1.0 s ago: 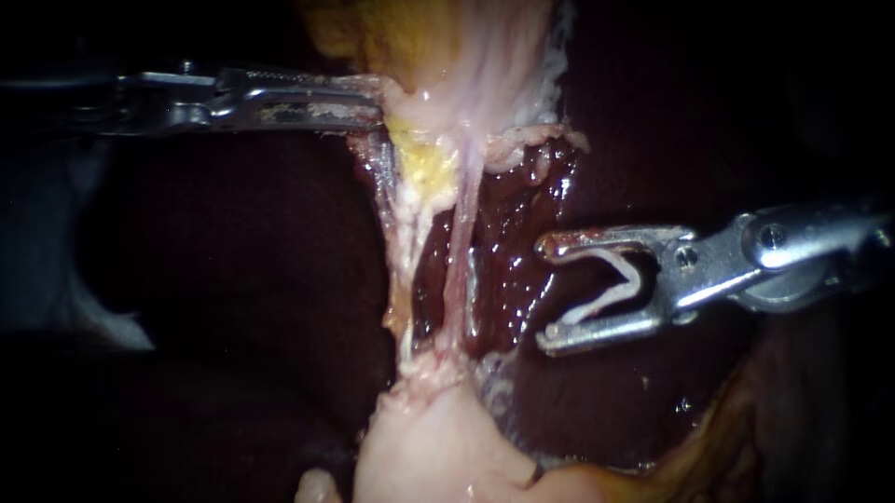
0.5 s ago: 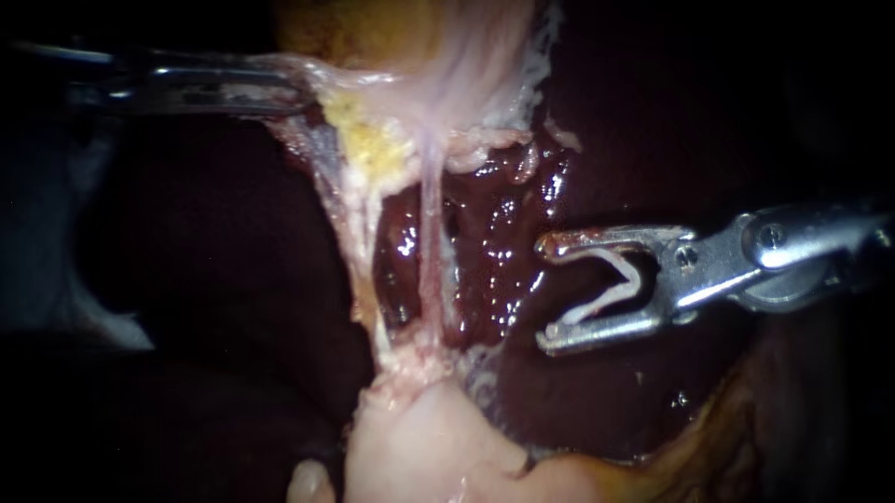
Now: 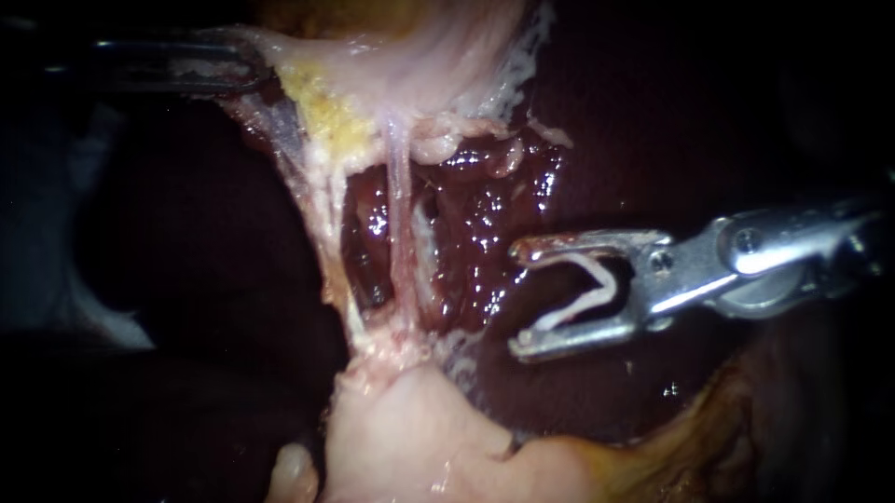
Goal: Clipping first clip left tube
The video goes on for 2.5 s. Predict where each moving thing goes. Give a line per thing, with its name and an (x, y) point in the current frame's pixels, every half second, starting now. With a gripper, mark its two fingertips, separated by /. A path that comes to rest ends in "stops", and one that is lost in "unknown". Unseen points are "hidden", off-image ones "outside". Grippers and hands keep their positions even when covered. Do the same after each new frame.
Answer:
white surgical clip: (578, 291) (508, 305) (438, 319) (371, 340) (340, 349) (310, 366)
pale cystic duct tube: (329, 247) (330, 248) (332, 249) (331, 251) (327, 254) (310, 260)
right gripper: (513, 250)/(512, 349) (452, 268)/(445, 361) (392, 287)/(377, 372) (327, 309)/(313, 391) (296, 323)/(281, 397) (266, 344)/(245, 416)

